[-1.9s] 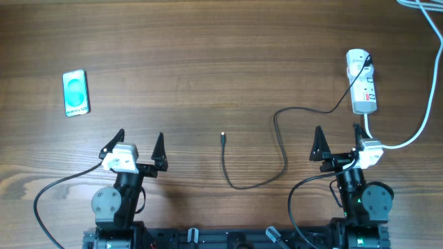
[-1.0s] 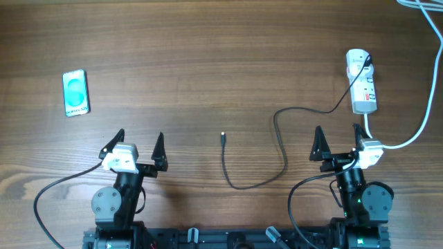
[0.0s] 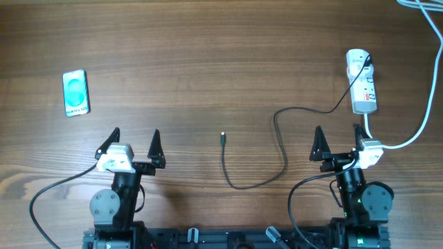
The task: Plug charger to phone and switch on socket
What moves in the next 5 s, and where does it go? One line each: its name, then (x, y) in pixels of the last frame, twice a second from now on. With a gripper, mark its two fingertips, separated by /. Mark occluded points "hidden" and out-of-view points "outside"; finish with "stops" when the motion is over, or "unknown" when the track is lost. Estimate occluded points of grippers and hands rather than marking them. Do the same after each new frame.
robot's left gripper: (118, 129)/(155, 130) (108, 142)/(145, 136) (91, 108)/(135, 94) (111, 62)/(149, 51) (114, 74)/(149, 65) (118, 73)/(151, 64) (73, 82)/(104, 66) (43, 96)/(72, 76) (51, 100)/(78, 80) (61, 108)/(86, 88) (67, 111)/(91, 93)

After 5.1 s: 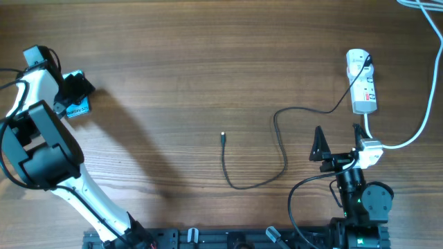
phone with blue screen: (76, 93) (79, 94) (81, 94) (84, 94) (84, 93) (84, 93) (89, 95) (124, 100) (172, 101) (188, 103) (188, 103)
robot's left gripper: (67, 112)/(91, 93) (70, 114)/(94, 95) (77, 115)/(98, 98) (90, 115)/(115, 98) (89, 114)/(113, 95) (81, 109)/(103, 90) (86, 113)/(104, 98) (125, 118)/(146, 106) (171, 117)/(195, 112) (175, 113)/(205, 107) (172, 101)/(201, 94)

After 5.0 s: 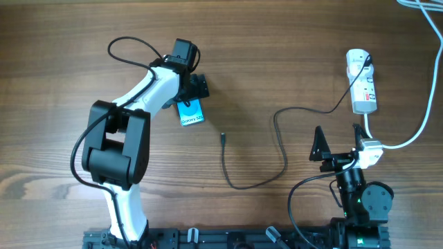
robot's left gripper: (172, 101)/(201, 94) (170, 103)/(196, 97) (169, 106)/(196, 100) (168, 113)/(195, 106) (167, 114)/(197, 108) (168, 112)/(196, 107) (168, 111)/(198, 106) (168, 111)/(197, 106) (165, 112)/(194, 106) stops

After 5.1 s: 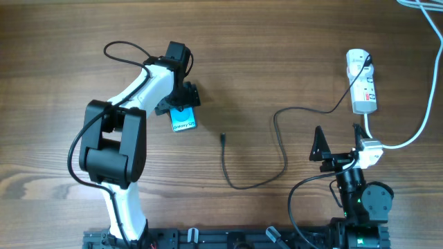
robot's left gripper: (168, 111)/(193, 106) (168, 111)/(192, 106) (168, 111)/(192, 106) (169, 111)/(192, 106) (168, 111)/(194, 106) (167, 112)/(194, 107) (167, 112)/(194, 107) (169, 112)/(192, 107) (169, 113)/(191, 109) (163, 118)/(186, 115) (174, 116)/(196, 111)

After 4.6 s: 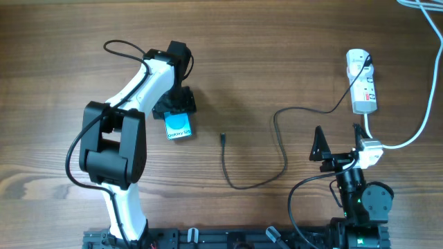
phone with blue screen: (176, 114) (185, 113) (189, 111) (191, 111) (192, 112) (195, 112) (206, 113) (212, 118) (217, 122) (222, 116) (230, 112)
robot's left gripper: (164, 118)/(187, 114) (175, 116)/(197, 111) (180, 115)/(201, 110) (182, 115)/(204, 109) (183, 116)/(205, 109) (185, 116)/(207, 109) (200, 118)/(220, 110) (193, 127)/(213, 117) (212, 131)/(228, 115) (220, 123)/(232, 107) (224, 116)/(237, 102)
robot's right gripper: (319, 127)/(355, 125) (319, 126)/(357, 117) (319, 96)/(357, 84) (299, 71)/(320, 75) (252, 96)/(271, 100) (217, 118)/(237, 118) (206, 121)/(224, 122) (222, 105)/(238, 108) (245, 96)/(261, 105) (242, 98)/(255, 110) (227, 113)/(243, 122)

